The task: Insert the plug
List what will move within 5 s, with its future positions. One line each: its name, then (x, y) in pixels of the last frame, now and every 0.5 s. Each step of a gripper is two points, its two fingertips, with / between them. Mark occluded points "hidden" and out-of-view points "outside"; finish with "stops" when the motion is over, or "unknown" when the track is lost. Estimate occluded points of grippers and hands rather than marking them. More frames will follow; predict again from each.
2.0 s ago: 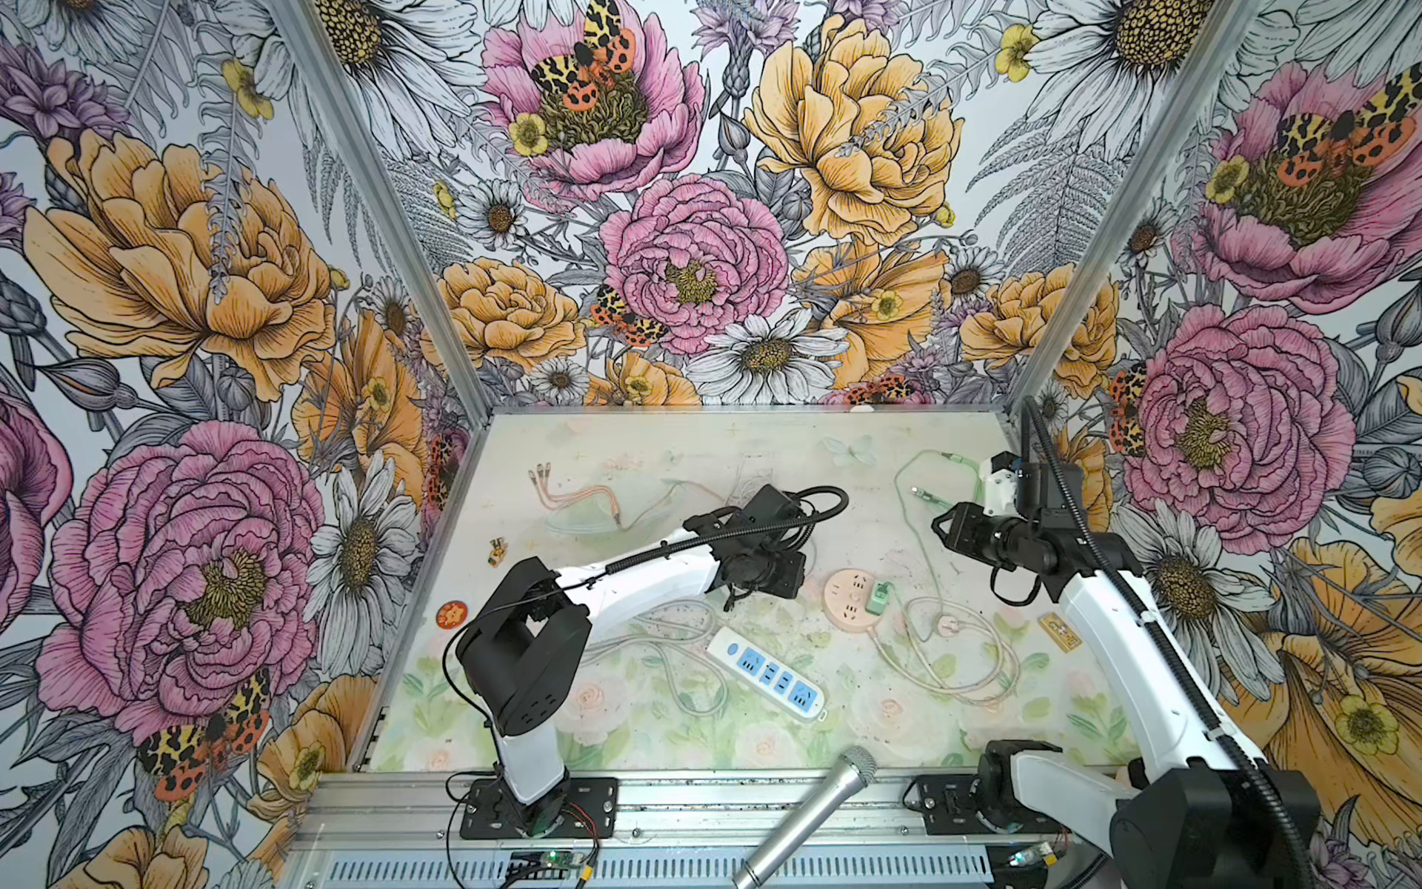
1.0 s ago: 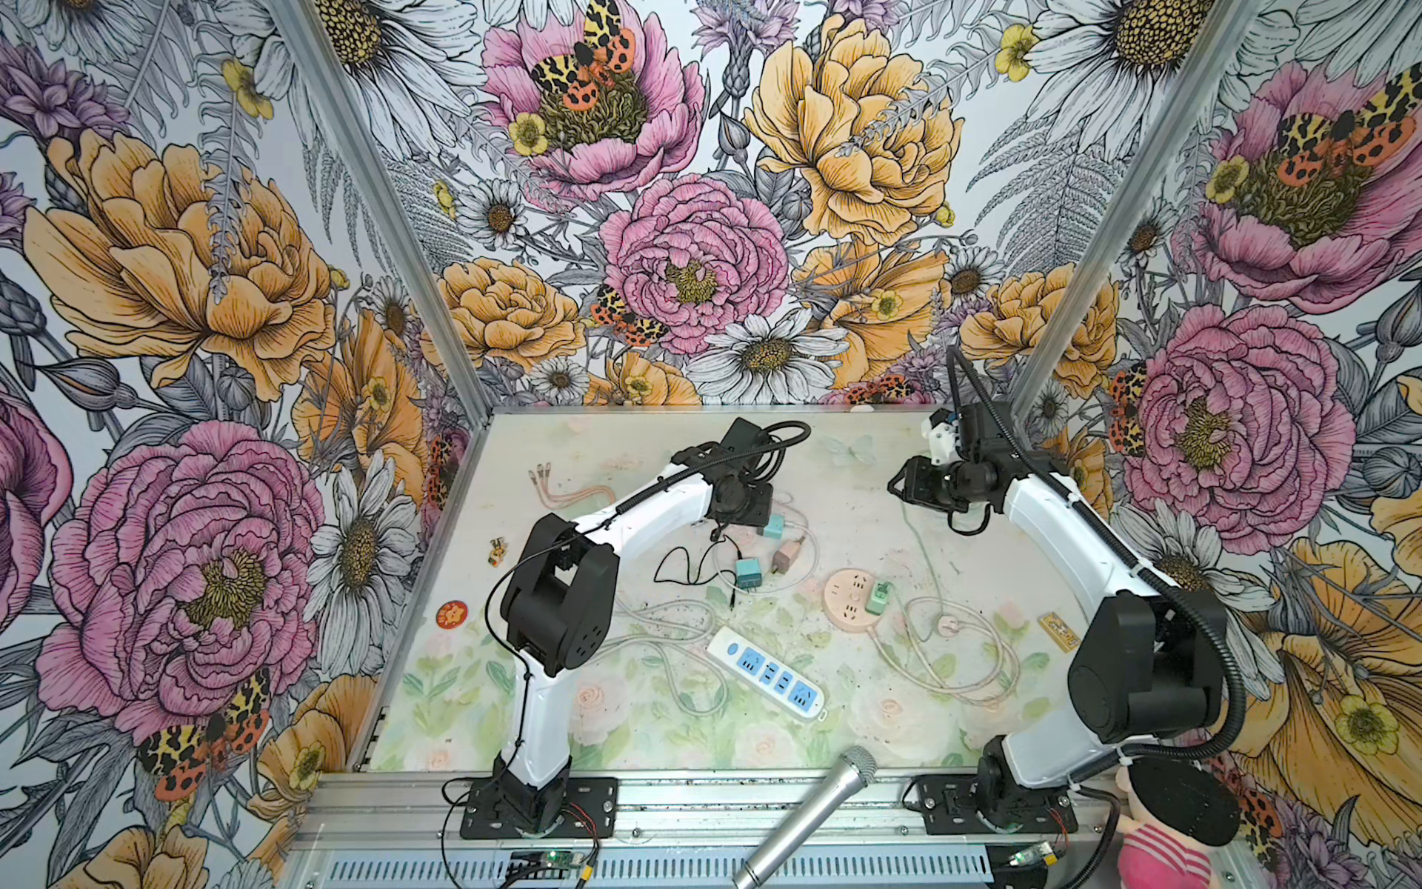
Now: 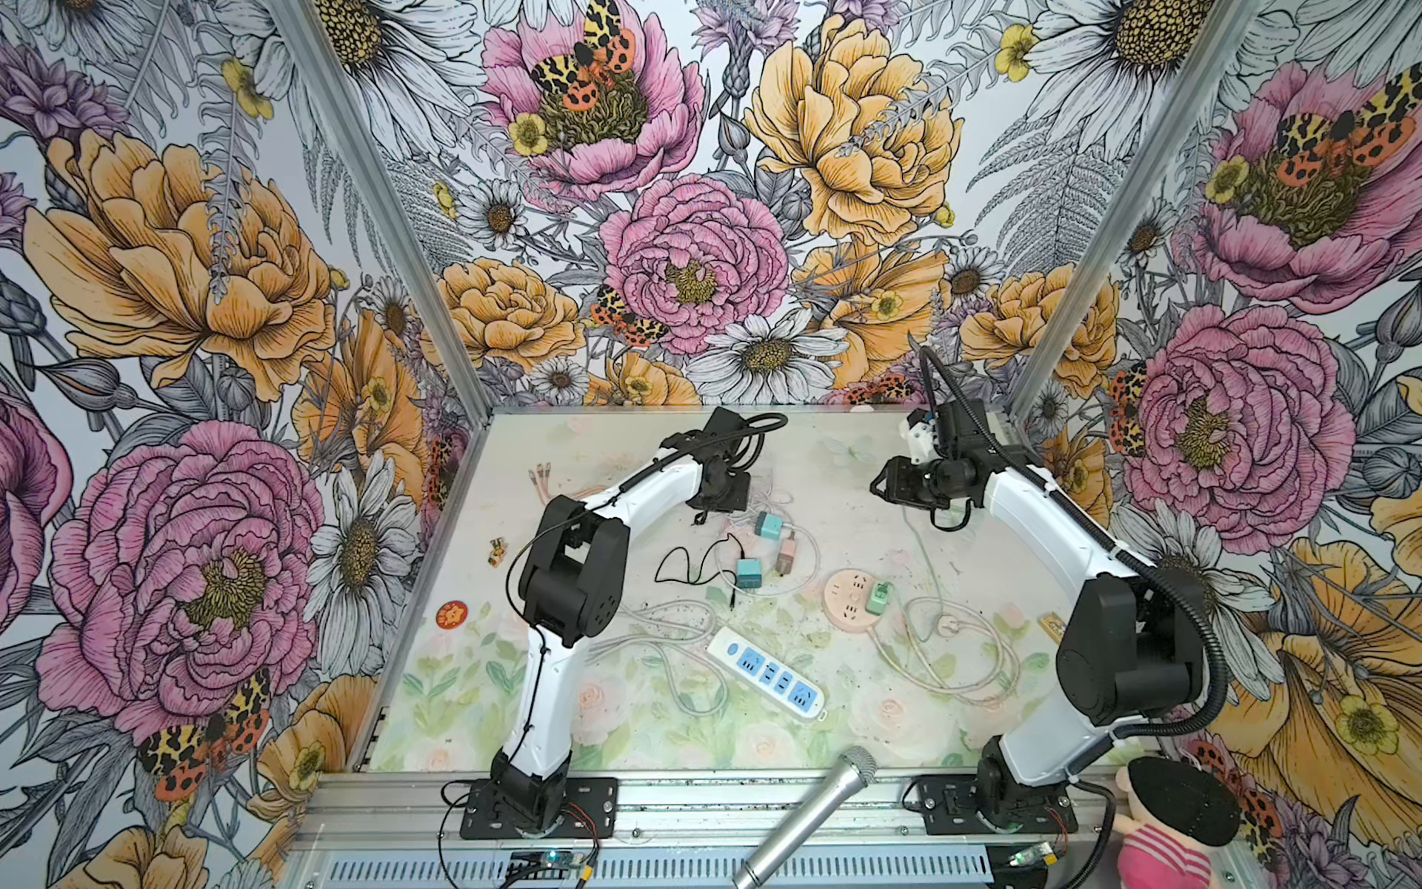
teal charger with white cable: (769, 525) (715, 533) (717, 532) (719, 532) (723, 529) (747, 513) (774, 487) (793, 457) (819, 431) (827, 434) (827, 454)
pink charger: (784, 556) (747, 527) (747, 527) (747, 527) (749, 527) (758, 531) (769, 536) (780, 539) stops
left gripper: (742, 511)/(729, 511) (682, 502)/(669, 502) (690, 501)/(677, 501) (699, 500)/(685, 500) (702, 508)/(689, 508) (715, 521)/(703, 521) (729, 528)/(718, 529) (736, 531)/(727, 533) (743, 535)/(734, 537) (758, 545)/(748, 549) (766, 559)/(755, 564)
right gripper: (871, 485)/(880, 496) (864, 487)/(873, 498) (825, 506)/(833, 517) (787, 526)/(794, 537) (775, 527)/(782, 538) (778, 501)/(784, 511) (793, 466)/(799, 475) (818, 432)/(824, 441) (839, 406)/(845, 414) (843, 407)/(850, 416) (840, 425)/(847, 434)

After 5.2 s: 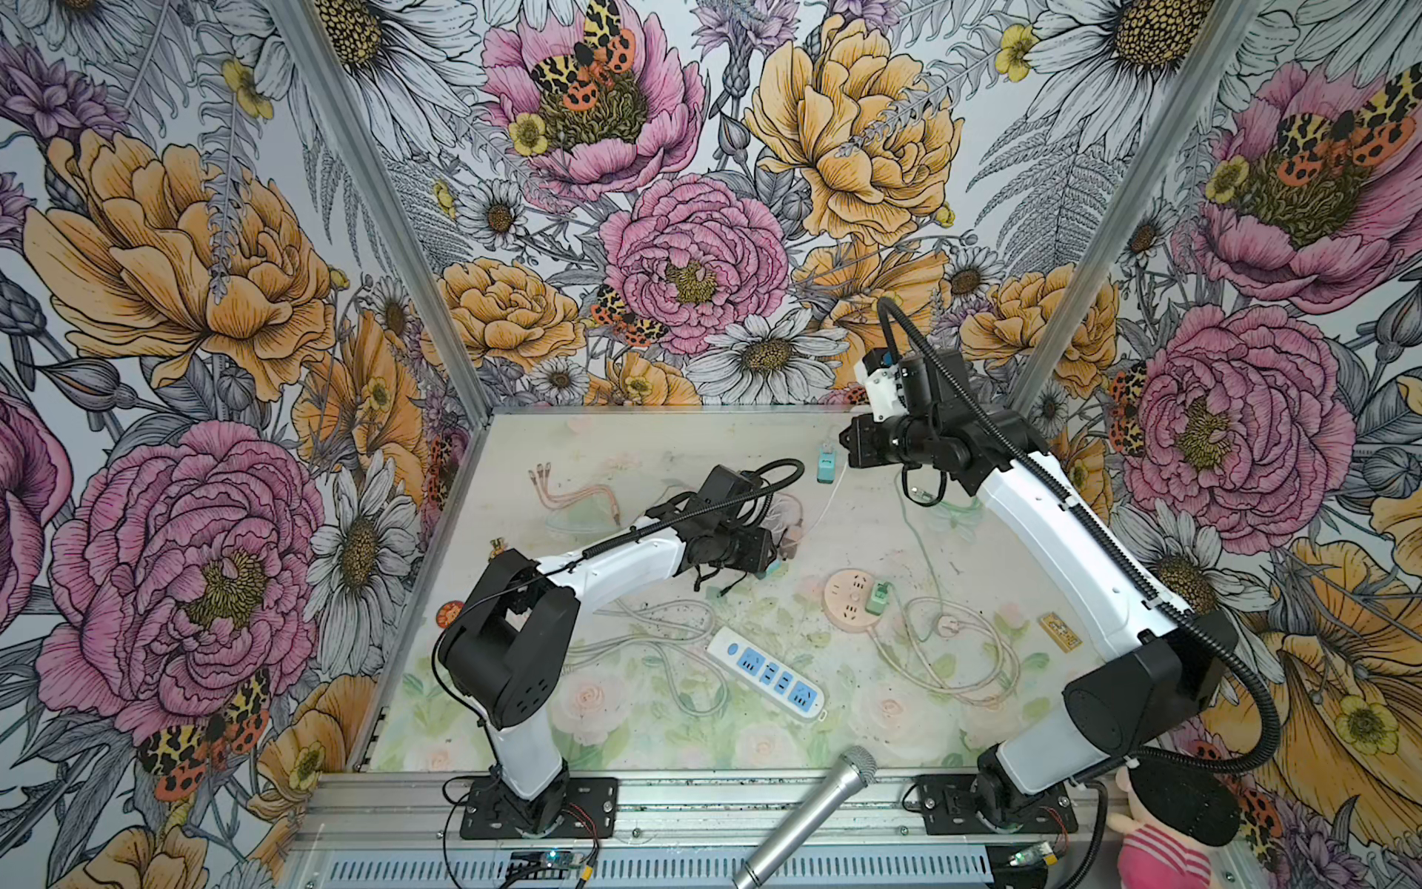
teal charger with black cable: (762, 565) (762, 565) (764, 565) (764, 564) (761, 563) (756, 564) (750, 564) (742, 560) (737, 529) (755, 531) (758, 507)
teal charger with white cable: (827, 465) (806, 474) (800, 491) (814, 503) (811, 501) (796, 502) (788, 502) (775, 498) hidden (751, 489) (751, 489)
left gripper: (769, 567)/(758, 571) (765, 543)/(756, 552) (773, 547)/(764, 556) (775, 545)/(766, 554) (779, 536)/(770, 547) (776, 544)/(765, 555) (768, 546)/(757, 555) (753, 532)/(744, 541) (746, 507)/(737, 515) (738, 505)/(729, 513) (757, 477)/(751, 487)
right gripper: (838, 436)/(844, 444) (832, 441)/(839, 450) (824, 465)/(829, 476) (832, 489)/(837, 499) (827, 505)/(834, 517) (820, 517)/(827, 528) (817, 519)/(826, 528) (803, 512)/(812, 521) (787, 520)/(796, 529) (802, 516)/(811, 527) (790, 512)/(807, 530)

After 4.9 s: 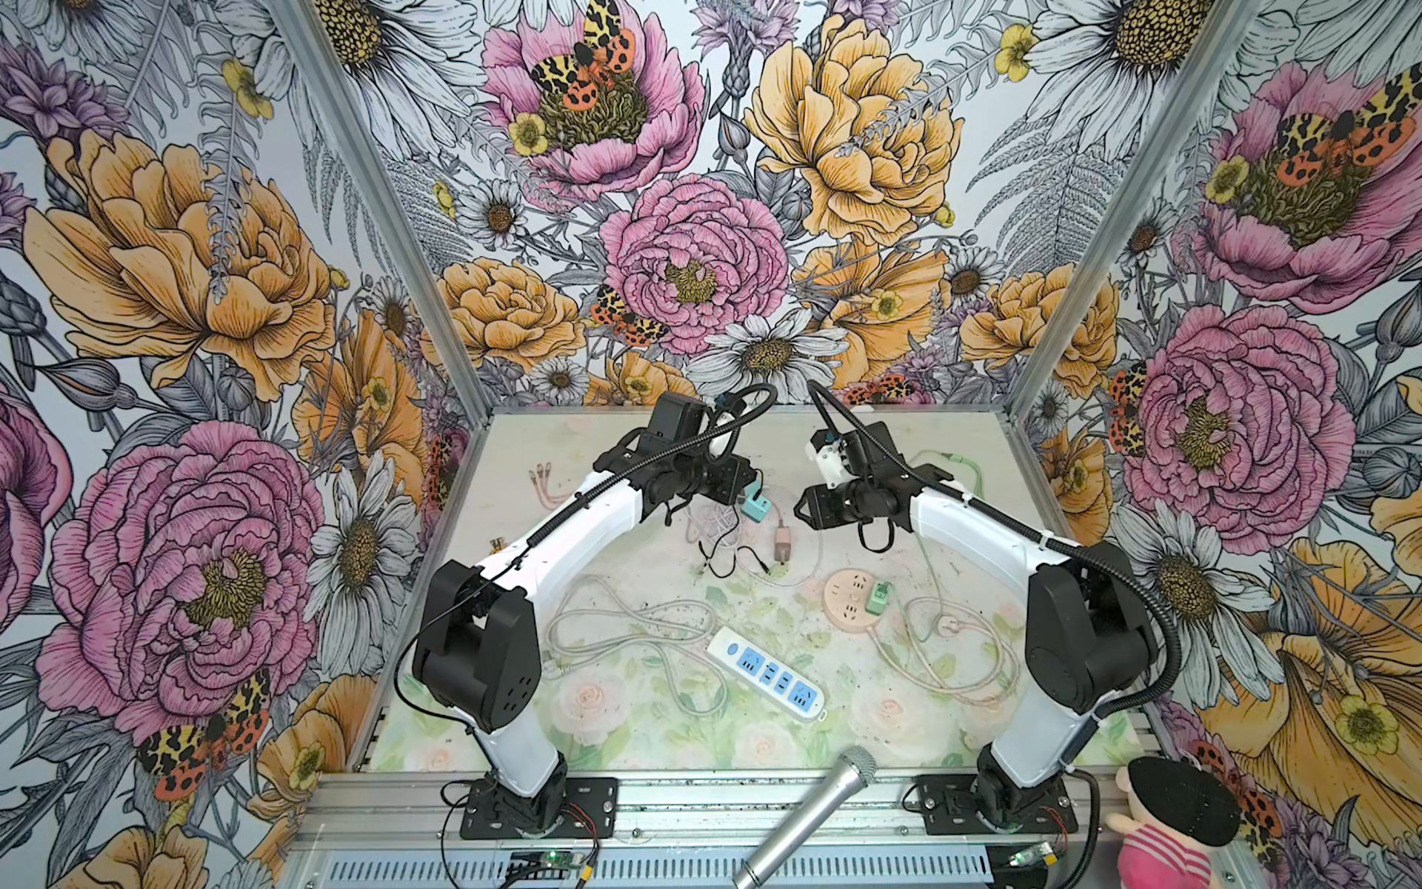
teal charger with black cable: (755, 507) (767, 509) (771, 511) (768, 509) (789, 510) (813, 505) (830, 493) (847, 482) (869, 480) (874, 498) (870, 515)
left gripper: (755, 478)/(749, 489) (764, 471)/(758, 480) (771, 476)/(764, 482) (775, 479)/(768, 486) (768, 504)/(761, 512) (762, 529)/(755, 538) (761, 518)/(753, 525) (760, 506)/(752, 513) (787, 481)/(778, 488) (812, 473)/(802, 482) (806, 507)/(795, 516)
right gripper: (793, 509)/(809, 527) (775, 522)/(800, 545) (762, 516)/(791, 540) (770, 513)/(789, 533) (789, 507)/(799, 527) (813, 496)/(813, 516) (832, 484)/(829, 504) (851, 473)/(846, 493) (873, 472)/(865, 492) (879, 489)/(870, 509) (874, 506)/(867, 526)

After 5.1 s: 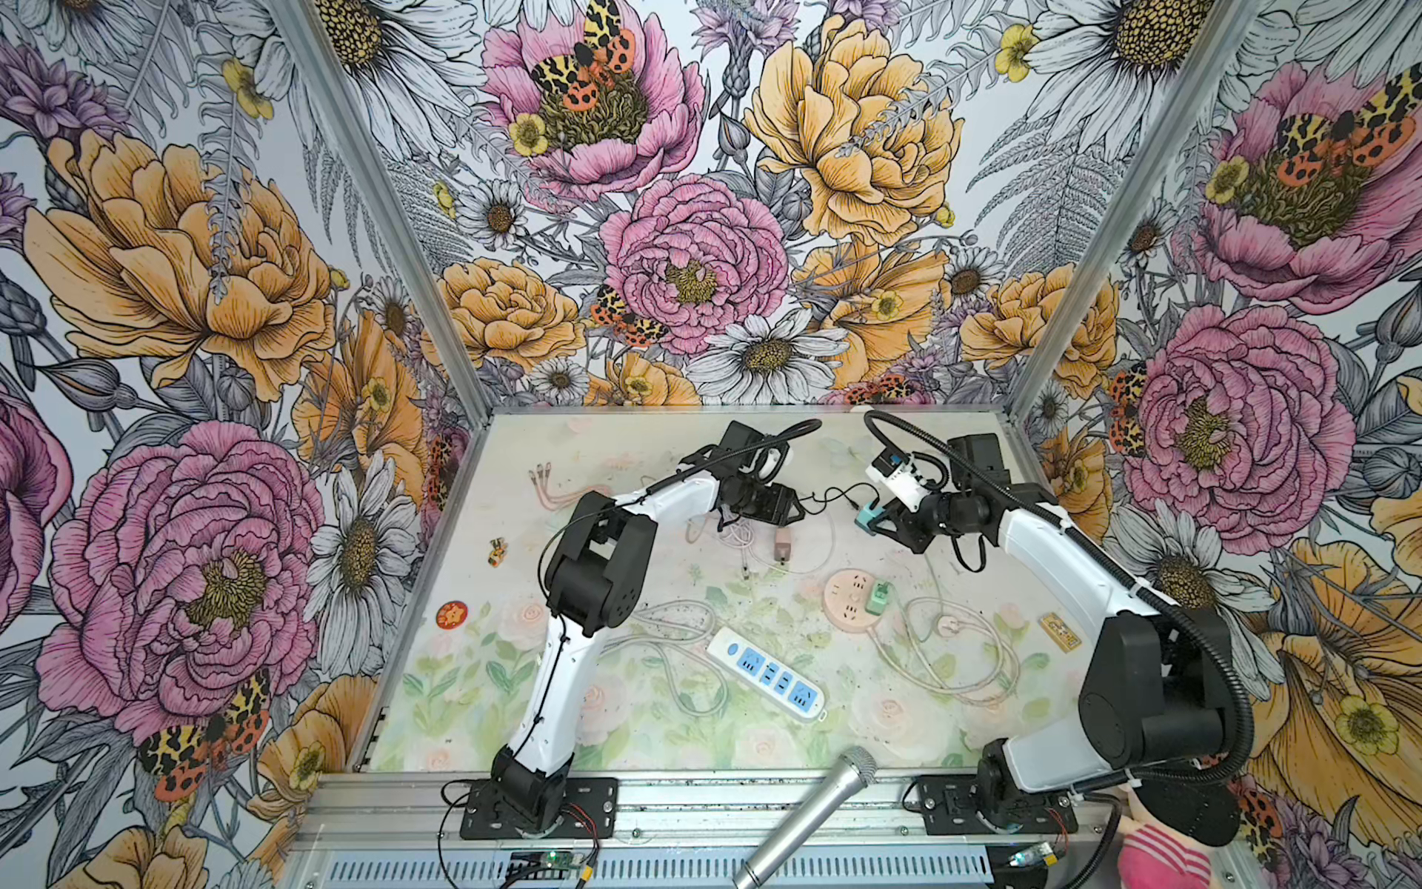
teal charger with black cable: (869, 518) (864, 527) (867, 531) (866, 531) (860, 529) (853, 537) (846, 545) (843, 549) stops
left gripper: (804, 513)/(793, 522) (778, 507)/(769, 516) (793, 522)/(782, 538) (804, 578)/(785, 595) (828, 571)/(803, 586) (833, 555)/(814, 568) (837, 538)/(825, 550) (841, 534)/(831, 547) (842, 544)/(831, 558) stops
right gripper: (873, 509)/(867, 529) (871, 518)/(864, 536) (873, 522)/(867, 540) (873, 522)/(866, 539) (867, 520)/(860, 538) (860, 527)/(854, 546) (853, 534)/(848, 554) (849, 539)/(844, 559) (847, 543)/(842, 564) (842, 549)/(835, 571) (862, 538)/(853, 565)

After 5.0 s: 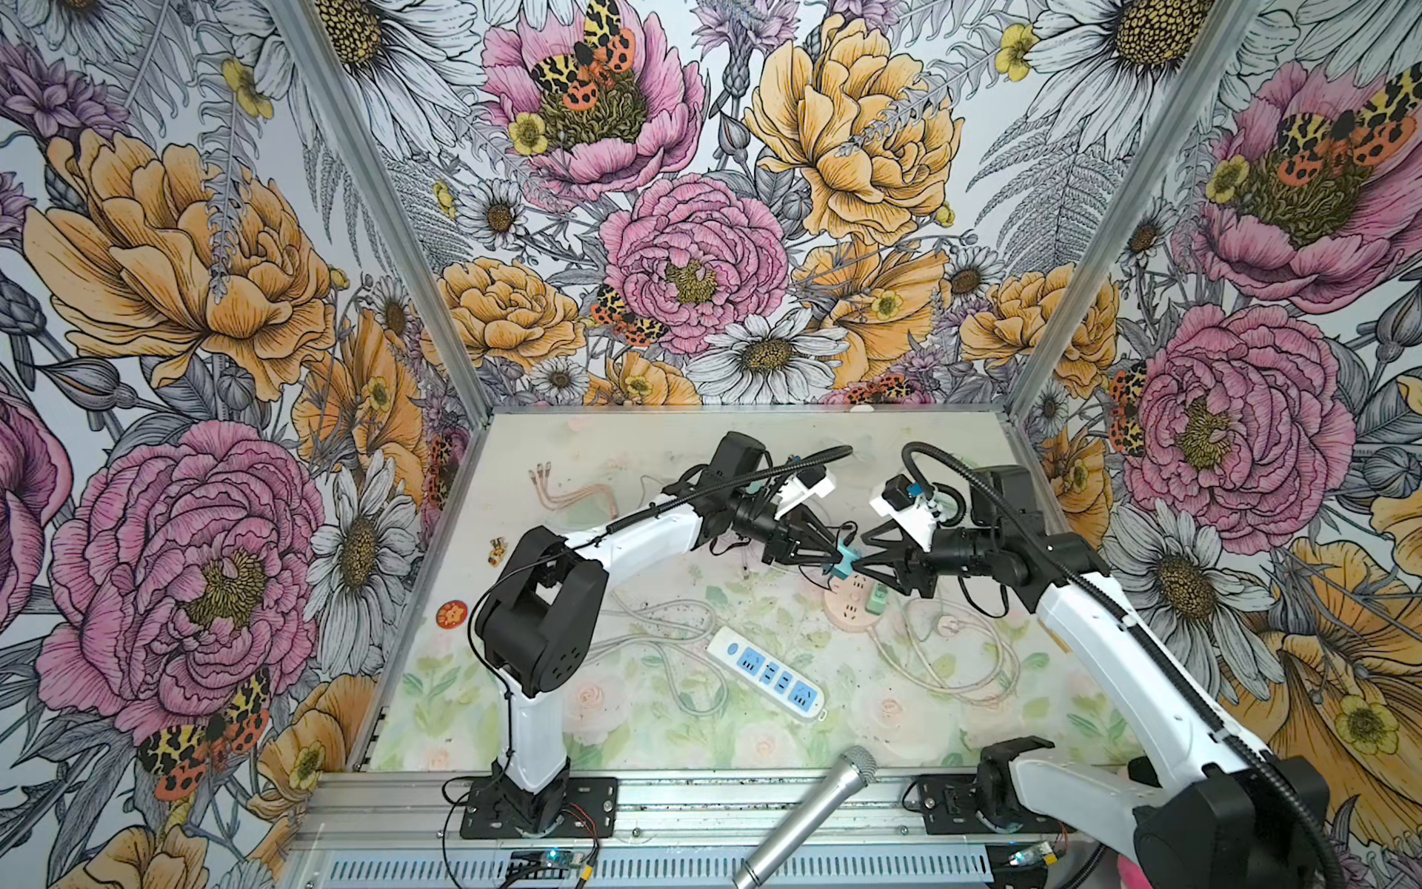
teal charger with black cable: (844, 560) (833, 482) (839, 467) (849, 470) (851, 463) (852, 465) (856, 472) (854, 477) (861, 480) (860, 486) (852, 493)
left gripper: (847, 551)/(840, 565) (831, 473)/(827, 489) (837, 462)/(830, 475) (845, 466)/(839, 481) (848, 459)/(842, 475) (849, 458)/(843, 474) (855, 460)/(847, 486) (859, 456)/(847, 504) (796, 462)/(814, 488) (762, 474)/(776, 487) (793, 496)/(805, 513)
right gripper: (862, 538)/(853, 565) (880, 511)/(862, 533) (874, 484)/(858, 498) (867, 482)/(854, 497) (867, 473)/(855, 490) (864, 469)/(855, 486) (862, 471)/(854, 486) (856, 479)/(849, 492) (872, 476)/(865, 491) (871, 479)/(865, 497) (863, 486)/(857, 504)

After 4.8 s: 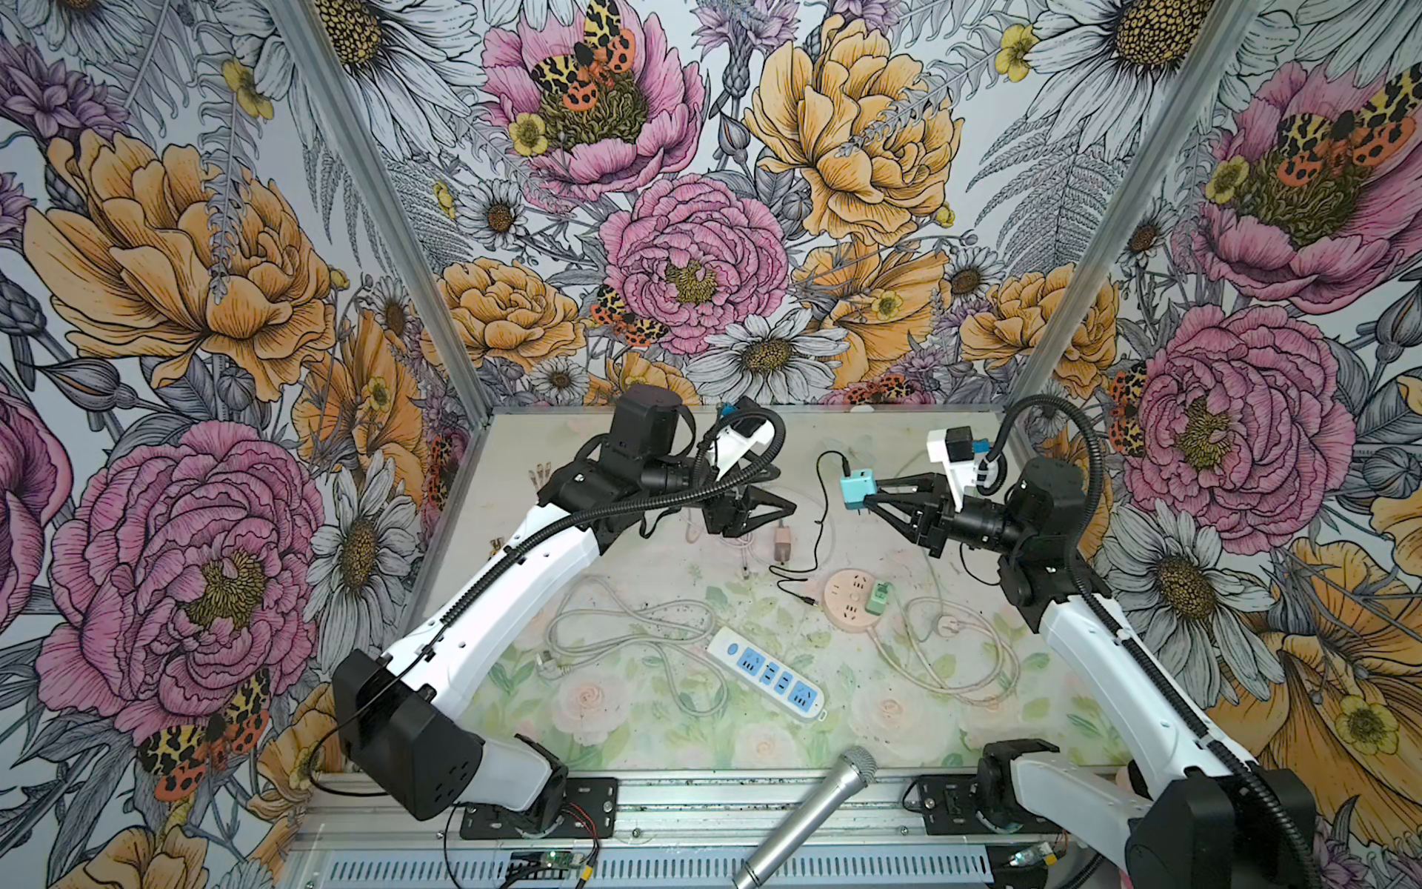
teal charger with black cable: (858, 489) (844, 498) (834, 505) (834, 518) (831, 536) (841, 574) (846, 584) (848, 588) (850, 594) stops
left gripper: (782, 498)/(795, 509) (810, 494)/(820, 518) (832, 494)/(838, 522) (832, 509)/(836, 531) (831, 527)/(833, 545) (841, 567)/(841, 583) (844, 577)/(846, 593) (846, 584)/(848, 599) (848, 588)/(849, 605) stops
right gripper: (869, 482)/(862, 500) (855, 493)/(849, 510) (846, 500)/(840, 518) (881, 483)/(869, 497) (925, 461)/(906, 470) (939, 473)/(930, 480) (942, 483)/(935, 490) (942, 486)/(935, 493) (939, 490)/(932, 497) stops

